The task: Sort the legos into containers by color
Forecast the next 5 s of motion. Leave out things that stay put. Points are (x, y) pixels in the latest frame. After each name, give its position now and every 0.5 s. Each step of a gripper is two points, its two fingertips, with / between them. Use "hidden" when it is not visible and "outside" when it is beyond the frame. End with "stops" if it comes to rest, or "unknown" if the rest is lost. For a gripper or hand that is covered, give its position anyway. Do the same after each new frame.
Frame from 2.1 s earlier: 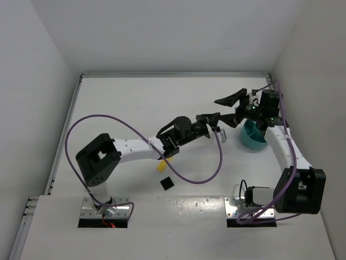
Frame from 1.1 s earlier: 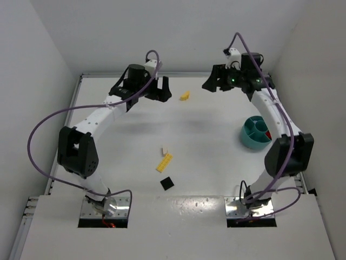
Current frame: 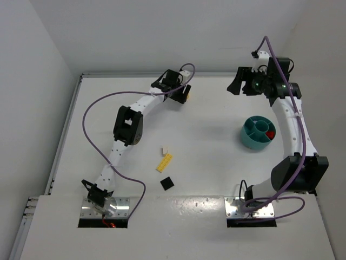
small yellow lego brick: (185, 96) (185, 96) (189, 100) (191, 100) (194, 111) (195, 113) (196, 113) (249, 116) (267, 125) stops
robot's left gripper: (177, 96)/(186, 101) (184, 96)/(187, 97) (188, 100)/(190, 101) (189, 105)/(189, 106) (192, 114)/(192, 115) (195, 116)/(194, 117) (195, 114)/(192, 120) (156, 102)/(167, 108) (144, 110)/(158, 115) (146, 120)/(159, 127) (150, 128)/(163, 137)
robot's right gripper: (229, 88)/(243, 88) (232, 89)/(244, 89) (222, 96)/(230, 94) (204, 109)/(207, 106) (196, 110)/(198, 106) (194, 116)/(195, 113) (197, 114)/(197, 113) (248, 114)/(250, 113) (265, 125)/(268, 124) (264, 121)/(267, 120) (260, 123)/(269, 122)

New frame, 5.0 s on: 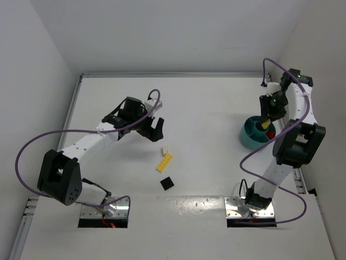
long yellow lego plate: (164, 162) (164, 162) (164, 162) hidden (165, 162) (177, 154) (197, 141) (212, 136) (216, 137) (238, 129) (265, 121)
robot's left gripper: (150, 127)/(163, 137) (155, 141)/(165, 151) (158, 153)/(165, 159) (156, 161)/(166, 169) (164, 162)/(168, 165) (168, 154)/(172, 158) (193, 141)/(196, 146) (206, 135)/(209, 141) (209, 135)/(213, 142) (179, 119)/(193, 133) (161, 117)/(175, 127)
robot's right gripper: (261, 123)/(268, 122) (258, 113)/(271, 111) (257, 117)/(270, 115) (257, 117)/(270, 115) (256, 117)/(268, 116) (234, 121)/(241, 121) (215, 121)/(219, 122) (212, 130)/(215, 132) (216, 131)/(216, 131) (248, 117)/(249, 116) (269, 113)/(270, 113)

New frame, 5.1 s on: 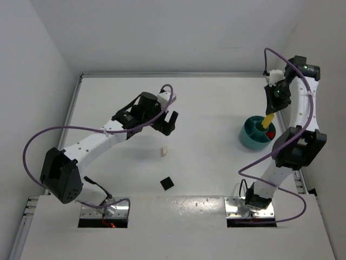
long yellow lego plate: (268, 120) (264, 122) (260, 125) stops
small white lego brick: (165, 151) (165, 151) (165, 151) hidden hidden (216, 123) (237, 117) (245, 116) (248, 115) (247, 116) (249, 118)
robot's left gripper: (159, 117)/(174, 127) (155, 119)/(170, 127) (158, 140)/(173, 147) (159, 147)/(170, 153) (170, 149)/(173, 151) (217, 123)/(220, 124) (238, 119)/(240, 120) (242, 121)/(243, 122) (246, 117)/(248, 118) stops
robot's right gripper: (268, 113)/(270, 113) (265, 114)/(268, 113) (262, 114)/(269, 112) (262, 111)/(270, 110) (260, 113)/(268, 112) (267, 111)/(275, 110) (275, 106)/(284, 104) (276, 104)/(285, 103) stops

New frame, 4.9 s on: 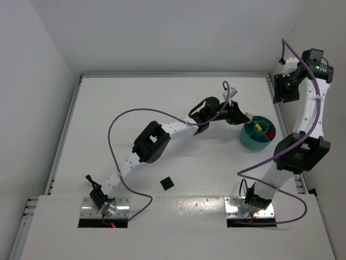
small white lego brick: (249, 116) (249, 127) (248, 131) (248, 131) hidden hidden (248, 131) stops
robot's left gripper: (248, 119)/(250, 120) (247, 119)/(252, 121) (240, 116)/(249, 121) (131, 72)/(146, 70) (106, 104)/(121, 100) (104, 119)/(119, 116) (104, 121)/(120, 117) (104, 121)/(120, 117) (107, 119)/(122, 117) (120, 132)/(128, 127) (136, 138)/(139, 133)
robot's right gripper: (275, 102)/(284, 101) (275, 102)/(283, 101) (267, 103)/(275, 102) (219, 128)/(226, 116) (173, 170)/(165, 157) (172, 192)/(163, 177) (170, 188)/(164, 175) (170, 189)/(166, 179) (171, 185)/(168, 177) (162, 161)/(162, 152) (154, 146)/(155, 137)

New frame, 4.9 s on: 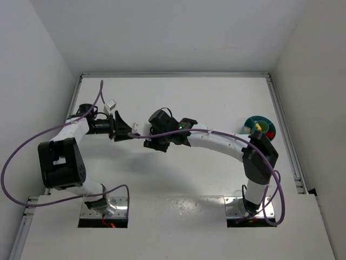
black square lego plate: hidden hidden hidden hidden (141, 131) (151, 127) (157, 122) (160, 123) (164, 122) (187, 113) hidden
robot's left gripper: (133, 137)/(136, 132) (141, 139)/(143, 135) (144, 139)/(146, 137) (144, 136)/(144, 136) (139, 130)/(139, 130) (149, 127)/(149, 127) (153, 121)/(153, 121) (157, 122)/(157, 122) (158, 123)/(158, 123) (151, 124)/(157, 123) (144, 120)/(154, 121)
robot's right gripper: (156, 147)/(157, 139) (149, 143)/(151, 134) (147, 142)/(149, 133) (147, 143)/(152, 128) (169, 120)/(177, 109) (169, 116)/(169, 117) (166, 116)/(165, 117) (165, 116)/(165, 119) (161, 123)/(161, 124) (171, 116)/(171, 116) (244, 122)/(245, 121)

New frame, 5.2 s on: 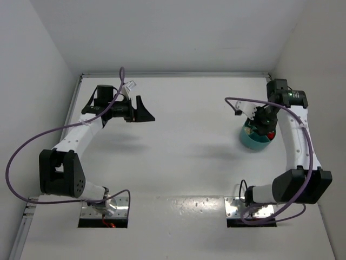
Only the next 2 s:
robot's left gripper: (145, 119)/(155, 119) (146, 118)/(155, 118) (146, 119)/(155, 118) (146, 119)/(155, 118) (139, 109)/(152, 110)
robot's right gripper: (261, 131)/(262, 131) (268, 133)/(268, 133) (265, 136)/(265, 135) (263, 136)/(264, 132) (252, 109)/(259, 100)

